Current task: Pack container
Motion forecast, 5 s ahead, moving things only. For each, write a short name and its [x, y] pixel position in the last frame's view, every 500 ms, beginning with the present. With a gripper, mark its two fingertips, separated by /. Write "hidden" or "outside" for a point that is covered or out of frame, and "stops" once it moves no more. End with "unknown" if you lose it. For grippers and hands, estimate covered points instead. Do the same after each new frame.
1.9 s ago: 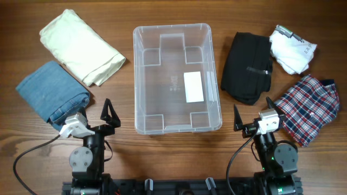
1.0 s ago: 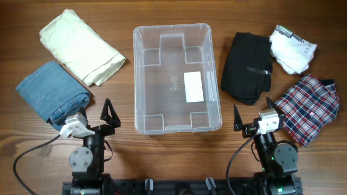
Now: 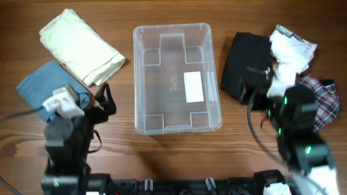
black folded garment: [247, 68] [247, 68] [240, 56] [229, 37] [168, 66] [169, 72] stops
red plaid folded garment: [306, 109] [306, 109] [306, 109] [306, 109] [306, 109] [306, 109] [306, 109] [299, 104] [245, 61] [185, 96] [177, 106]
white printed shirt: [290, 49] [290, 49] [290, 49] [290, 49] [290, 49] [290, 49] [290, 49] [289, 49] [283, 44] stops
robot's right gripper: [241, 80]/[272, 78] [256, 66]/[280, 72] [249, 69]/[250, 69] [233, 41]/[236, 40] [170, 66]/[175, 65] [202, 40]/[234, 34] [326, 113]/[336, 141] [309, 108]/[316, 123] [270, 56]/[272, 57] [176, 104]/[177, 100] [182, 91]/[196, 66]

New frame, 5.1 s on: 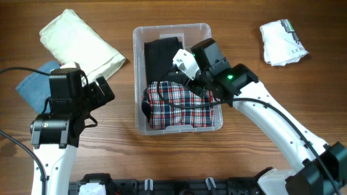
white printed shirt: [282, 43] [281, 42] [280, 41] [279, 41] [253, 12] [182, 54] [183, 57] [188, 70] [190, 71] stops
robot's left gripper: [77, 97]/[106, 85] [77, 97]/[106, 85] [77, 97]/[107, 85] [77, 98]/[107, 86] [77, 98]/[107, 86] [77, 98]/[107, 86] [77, 98]/[107, 86] [77, 99]/[107, 87] [77, 99]/[107, 88] [77, 99]/[107, 88] [40, 108]/[62, 83]
robot's right gripper: [185, 83]/[193, 70] [179, 96]/[179, 96] [278, 38]/[304, 50] [276, 41]/[281, 53] [266, 11]/[266, 11] [187, 54]/[187, 54] [186, 48]/[186, 48] [154, 103]/[169, 105] [194, 77]/[195, 76] [187, 61]/[205, 56] [235, 52]/[268, 53]

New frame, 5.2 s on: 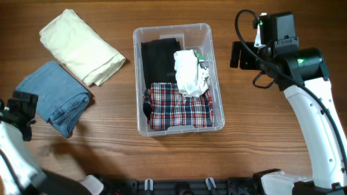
folded blue jeans: [54, 96] [61, 90] [105, 75] [159, 59] [172, 59] [170, 61] [172, 63] [172, 64] [171, 66] stops
robot's left gripper: [23, 127]/[30, 98] [46, 110]/[50, 95] [52, 78]/[52, 78] [168, 53]/[169, 53] [157, 71]/[168, 64] [165, 26]/[172, 26] [168, 56]/[181, 55] [176, 39]/[193, 40] [170, 58]/[189, 58] [179, 86]/[190, 87] [141, 66]/[170, 64]
robot's right gripper: [233, 53]/[266, 54] [229, 57]/[261, 56] [230, 55]/[261, 56] [269, 47]/[300, 60] [269, 47]/[300, 60] [267, 47]/[298, 60] [267, 49]/[298, 61] [267, 48]/[298, 61] [265, 49]/[296, 61] [264, 50]/[295, 62] [263, 53]/[295, 64]

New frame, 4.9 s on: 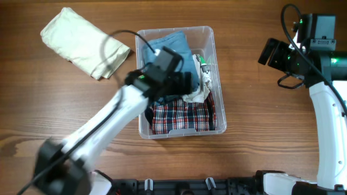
cream folded cloth: [85, 43] [91, 43] [97, 43] [123, 52] [181, 74] [193, 79] [193, 80] stops
robot's left gripper: [165, 83]/[190, 83] [56, 72]/[71, 52] [91, 46]/[92, 44] [79, 18]/[79, 18] [189, 76]/[189, 77] [166, 86]/[175, 92] [185, 46]/[185, 46] [191, 77]/[193, 76] [123, 50]/[150, 45] [84, 79]/[112, 71] [89, 126]/[117, 120]
robot's right gripper: [263, 53]/[295, 64] [263, 56]/[295, 66] [263, 56]/[295, 66] [262, 59]/[294, 68] [262, 61]/[294, 70] [262, 61]/[294, 70] [262, 61]/[294, 70] [262, 61]/[294, 70] [252, 43]/[283, 46] [247, 74]/[279, 71] [246, 127]/[277, 123]

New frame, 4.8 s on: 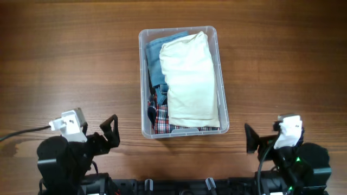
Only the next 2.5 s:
robot's left gripper: [87, 122]/[116, 116] [89, 126]/[117, 120] [89, 126]/[118, 120] [89, 127]/[118, 120] [85, 131]/[115, 125] [92, 107]/[119, 105]
robot's right gripper: [246, 124]/[278, 119] [255, 127]/[279, 125] [241, 107]/[272, 101] [236, 105]/[266, 96] stops

